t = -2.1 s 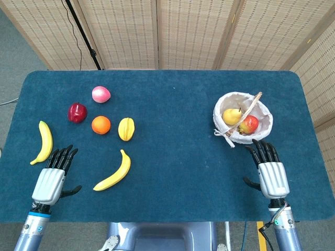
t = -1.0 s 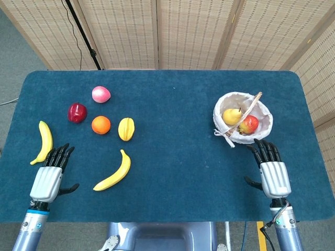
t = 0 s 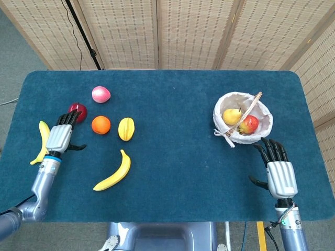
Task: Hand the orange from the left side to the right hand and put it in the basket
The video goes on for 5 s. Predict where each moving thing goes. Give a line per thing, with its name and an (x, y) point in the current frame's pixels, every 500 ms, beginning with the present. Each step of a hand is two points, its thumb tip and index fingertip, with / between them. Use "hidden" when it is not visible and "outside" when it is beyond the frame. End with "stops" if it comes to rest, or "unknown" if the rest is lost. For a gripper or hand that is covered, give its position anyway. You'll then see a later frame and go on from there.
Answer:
orange: (101, 125) (101, 125) (101, 127) (110, 134) (133, 146) (161, 157) (176, 164) (178, 168) (178, 167) (176, 180) (176, 184)
left robot hand: (86, 145)/(81, 111) (99, 141)/(96, 112) (102, 141)/(102, 117) (110, 146)/(113, 124) (131, 159)/(139, 135) (159, 169)/(166, 146) (173, 175)/(182, 152) (173, 179)/(184, 154) (160, 175)/(175, 139) (120, 172)/(126, 134) (88, 181)/(86, 142)
right robot hand: (250, 176)/(254, 145) (250, 176)/(255, 145) (251, 176)/(256, 145) (251, 176)/(256, 145) (252, 177)/(256, 145) (254, 176)/(260, 144) (256, 176)/(262, 144) (256, 176)/(263, 144) (254, 176)/(260, 144) (251, 177)/(256, 145) (243, 184)/(244, 151)

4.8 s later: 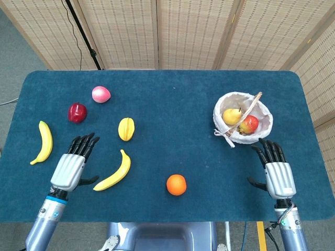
orange: (176, 185) (175, 182) (176, 180) (176, 180) (176, 181) (176, 186) (182, 184) (207, 170) (240, 149) (263, 131) (274, 124)
left robot hand: (98, 177)/(99, 138) (72, 188)/(65, 150) (70, 187)/(62, 148) (69, 186)/(61, 147) (68, 185)/(59, 146) (66, 184)/(56, 145) (65, 184)/(55, 145) (66, 184)/(57, 145) (69, 185)/(60, 146) (71, 186)/(64, 148) (73, 188)/(68, 150)
right robot hand: (248, 178)/(251, 146) (236, 194)/(234, 157) (205, 214)/(196, 177) (188, 203)/(182, 167) (174, 202)/(169, 165) (169, 202)/(165, 176) (172, 194)/(173, 177) (196, 179)/(198, 162) (227, 155)/(231, 140) (248, 137)/(255, 122) (258, 126)/(267, 114)

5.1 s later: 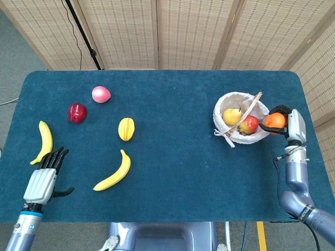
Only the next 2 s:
orange: (275, 123) (259, 124) (244, 128) (235, 127) (231, 126)
right robot hand: (259, 124)/(269, 113) (246, 124)/(254, 112) (243, 130)/(250, 112) (244, 139)/(248, 119) (244, 161)/(243, 140)

